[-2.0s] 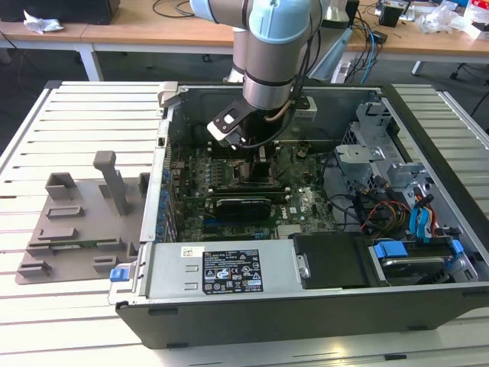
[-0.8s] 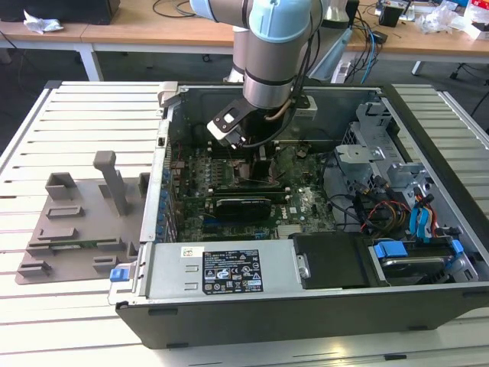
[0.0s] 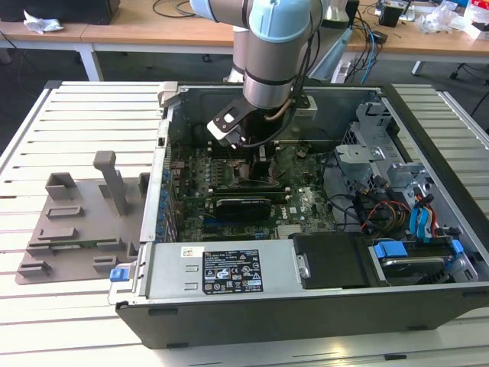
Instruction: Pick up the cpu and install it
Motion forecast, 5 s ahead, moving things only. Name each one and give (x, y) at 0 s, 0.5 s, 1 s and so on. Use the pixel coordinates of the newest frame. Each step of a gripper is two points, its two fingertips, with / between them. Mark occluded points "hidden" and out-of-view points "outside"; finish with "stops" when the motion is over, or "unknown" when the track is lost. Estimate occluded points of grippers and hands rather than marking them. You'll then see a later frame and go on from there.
gripper: (253, 181)/(251, 165) (254, 180)/(251, 165) (254, 181)/(252, 165) (254, 182)/(252, 164) (254, 182)/(252, 164) (254, 181)/(252, 165) (254, 181)/(252, 165) (254, 182)/(252, 164) (255, 175)/(253, 157) (254, 165)/(253, 157) (255, 154)/(255, 154)

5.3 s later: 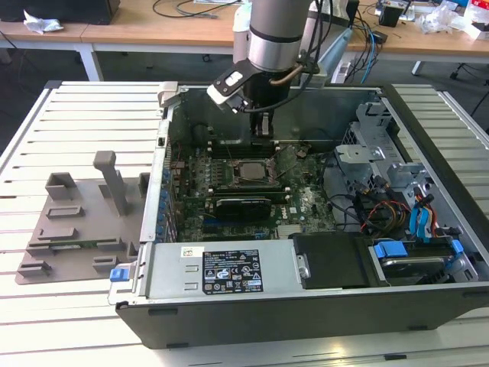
gripper: (255, 151)/(255, 150) (256, 144)/(256, 144) (256, 143)/(256, 143) (257, 143)/(257, 143) (267, 143)/(267, 143) (278, 143)/(278, 143) (291, 143)/(291, 143) (304, 143)/(304, 142) (313, 142)/(313, 142) (320, 142)/(320, 142) (326, 142)/(326, 142)

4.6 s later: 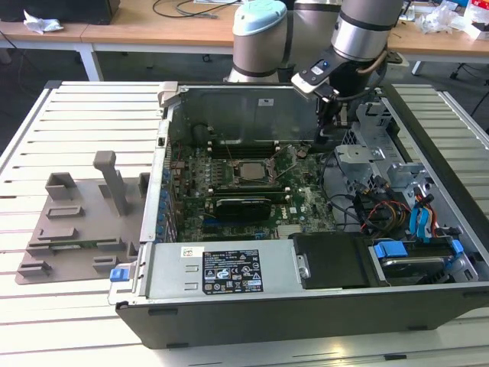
metal CPU socket load plate: (284, 161) (284, 161) (284, 161) (284, 161) (284, 161) (284, 161) (284, 161) (284, 160) (282, 159) (276, 161) (267, 165)
gripper: (321, 142)/(321, 142) (327, 142)/(327, 142) (333, 143)/(333, 143) (335, 146)/(335, 146) (332, 147)/(332, 146) (320, 148)/(320, 148) (305, 153)/(304, 153) (300, 153)/(299, 153) (296, 154)/(296, 153) (294, 154)/(294, 153) (288, 154)/(288, 154)

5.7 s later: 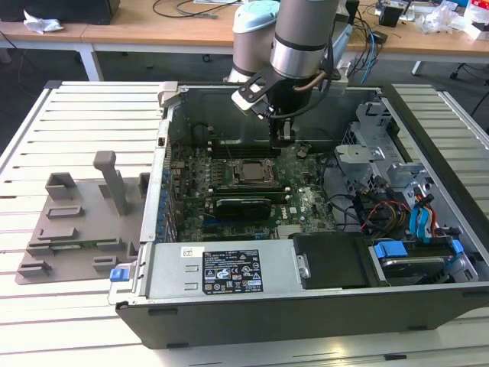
gripper: (274, 154)/(274, 154) (268, 155)/(268, 155) (261, 156)/(260, 156) (252, 161)/(252, 161) (250, 164)/(250, 164) (250, 166)/(250, 166) (246, 167)/(246, 167) (243, 169)/(243, 169) (248, 170)/(247, 170) (252, 169)/(252, 168) (255, 168)/(255, 167)

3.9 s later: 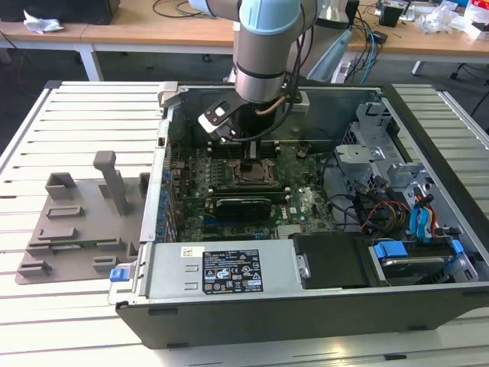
gripper: (245, 170)/(245, 170) (251, 169)/(251, 169) (254, 168)/(254, 168) (258, 167)/(258, 166) (258, 165)/(258, 164) (259, 162)/(259, 162) (259, 161)/(259, 161) (259, 159)/(259, 159) (260, 155)/(260, 155) (260, 150)/(260, 150) (260, 150)/(260, 150)

